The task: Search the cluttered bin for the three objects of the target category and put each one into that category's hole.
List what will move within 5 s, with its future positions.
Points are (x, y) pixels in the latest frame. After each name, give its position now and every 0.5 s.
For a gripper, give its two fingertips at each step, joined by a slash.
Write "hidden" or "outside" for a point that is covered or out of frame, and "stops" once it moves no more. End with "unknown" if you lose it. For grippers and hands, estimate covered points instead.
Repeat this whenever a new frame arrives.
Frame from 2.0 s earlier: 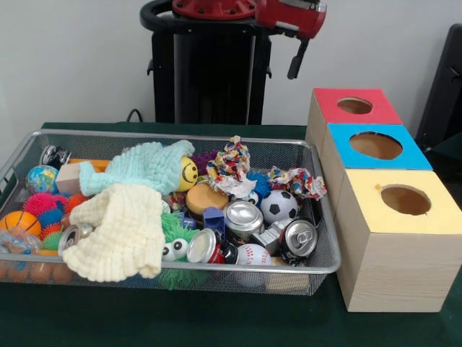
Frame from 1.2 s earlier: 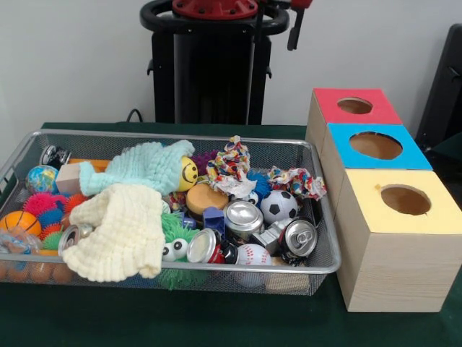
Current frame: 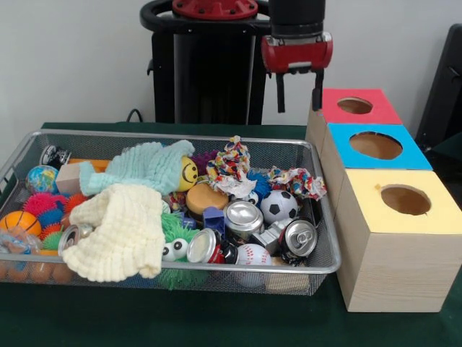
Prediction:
gripper: (316, 115)/(292, 118) (325, 125)/(301, 129) (325, 125)/(301, 129) (324, 125)/(301, 127) (323, 125)/(299, 127) (323, 126)/(299, 128) (322, 125)/(298, 128) (308, 113)/(283, 115) (300, 61)/(273, 59) (291, 92)/(263, 91) (276, 156)/(251, 157)

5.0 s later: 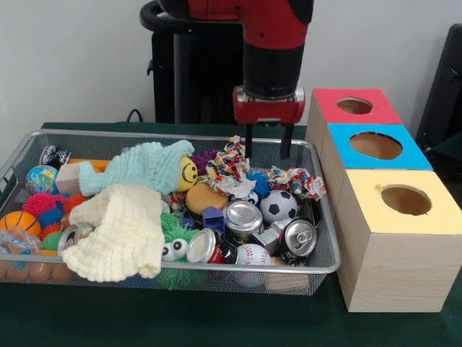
crumpled multicolored paper: (297, 183) (294, 185) (296, 180) (298, 176) (301, 163) (301, 148) (303, 145) (298, 144) (274, 154) (282, 173) (282, 173)
gripper: (276, 157)/(251, 158) (280, 179)/(257, 182) (280, 188)/(258, 191) (267, 192)/(266, 192) (274, 168)/(274, 168) (276, 137)/(276, 137) (283, 135)/(283, 135) (284, 128)/(284, 128) (264, 107)/(264, 107) (251, 119)/(251, 119) (247, 138)/(247, 138)

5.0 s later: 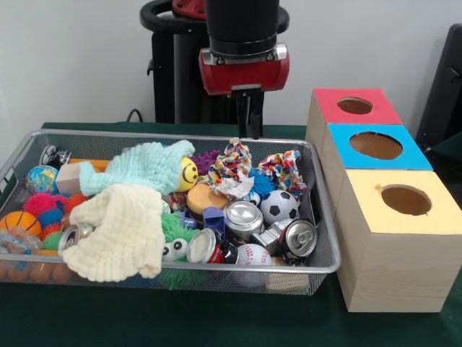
gripper: (247, 138)/(247, 138) (266, 154)/(263, 155) (285, 159)/(257, 164) (282, 163)/(254, 169) (275, 173)/(248, 178) (262, 184)/(235, 190) (260, 194)/(233, 200) (269, 202)/(244, 208) (286, 201)/(262, 208) (292, 202)/(269, 210) (286, 200)/(263, 207)

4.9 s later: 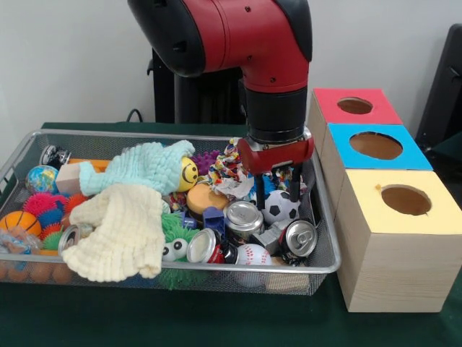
crumpled multicolored and white paper: (231, 170) (231, 170) (231, 170) (230, 170) (224, 168) (233, 172) (243, 173) (242, 171) (241, 168) (240, 156) (238, 137)
blue puffer ball with eyes: (249, 188) (249, 188) (249, 188) (249, 188) (249, 188) (253, 190) (259, 191) (255, 190) (253, 189) (250, 188) (247, 185)
gripper: (288, 201)/(265, 209) (277, 198)/(254, 205) (272, 198)/(249, 204) (257, 195)/(234, 201) (236, 192)/(213, 197) (244, 204)/(222, 211) (261, 206)/(240, 213) (252, 206)/(239, 210) (241, 205)/(241, 205) (242, 197)/(242, 197) (242, 165)/(242, 165)

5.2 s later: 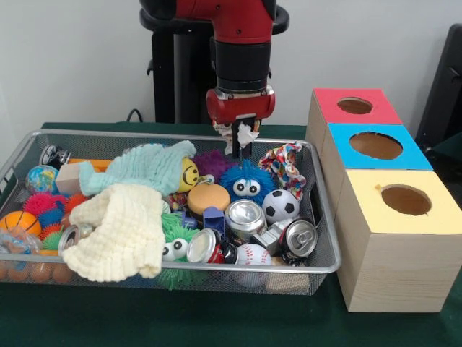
crumpled multicolored and white paper: (238, 129) (235, 129) (224, 136) (217, 145) (228, 149) (231, 130) (229, 80) (226, 25) (230, 13) (237, 22) (261, 58)
blue puffer ball with eyes: (247, 184) (246, 183) (245, 184) (244, 185) (245, 186) (245, 185) (230, 164) (224, 126) (240, 114) (239, 126) (250, 159)
gripper: (240, 157)/(240, 157) (234, 157)/(234, 157) (215, 162)/(215, 162) (223, 174)/(223, 174) (233, 179)/(233, 179) (231, 157)/(231, 157) (222, 76)/(222, 76) (219, 32)/(219, 32) (220, 32)/(220, 32) (240, 59)/(240, 59) (267, 100)/(267, 100)

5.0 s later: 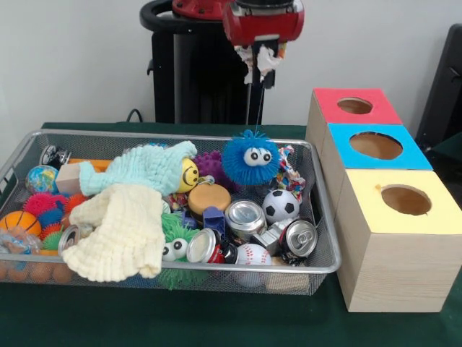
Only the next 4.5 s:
crumpled multicolored and white paper: (261, 58) (275, 95) (279, 136) (265, 178) stops
blue puffer ball with eyes: (250, 159) (267, 176) (259, 181) (251, 184) stops
gripper: (264, 93)/(264, 93) (277, 128)/(277, 128) (300, 146)/(281, 153) (302, 147)/(280, 155) (301, 149)/(279, 157) (267, 155)/(241, 161) (226, 165)/(197, 171) (177, 169)/(148, 176) (119, 168)/(90, 175) (108, 177)/(81, 184)

